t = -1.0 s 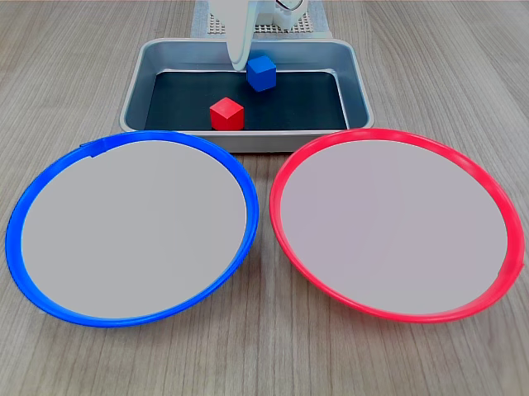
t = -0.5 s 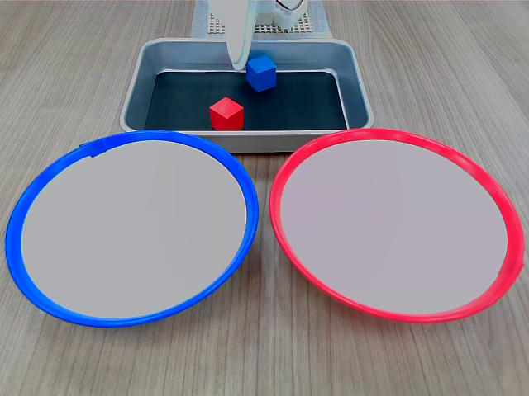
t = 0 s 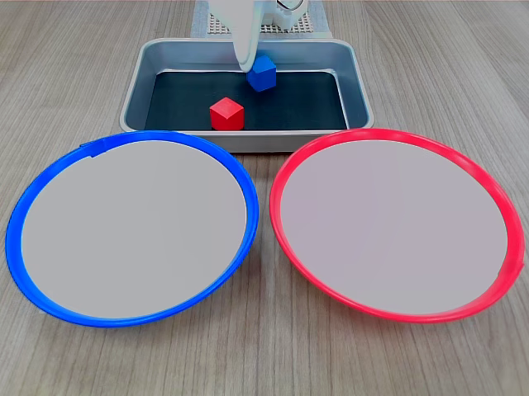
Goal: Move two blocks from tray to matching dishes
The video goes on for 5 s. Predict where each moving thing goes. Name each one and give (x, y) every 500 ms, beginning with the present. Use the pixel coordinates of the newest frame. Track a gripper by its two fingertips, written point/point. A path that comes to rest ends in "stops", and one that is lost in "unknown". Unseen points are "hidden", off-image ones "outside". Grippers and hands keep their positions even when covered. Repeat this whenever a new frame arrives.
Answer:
red cube: (226, 115) (226, 115) (228, 115) (291, 103) (377, 159) (377, 260) (369, 252) stops
blue cube: (261, 73) (261, 73) (261, 73) (261, 73) (261, 73) (261, 73) (261, 73) (261, 73) (263, 73) (194, 92) (181, 229)
white robot gripper: (246, 72)/(247, 67) (207, 72)/(232, 67) (207, 121)/(238, 104) (287, 121)/(297, 105) (408, 142)/(381, 122) (452, 188)/(396, 163) outside (279, 81)/(248, 60) (274, 85)/(252, 65) (185, 103)/(199, 86) (115, 179)/(140, 157)

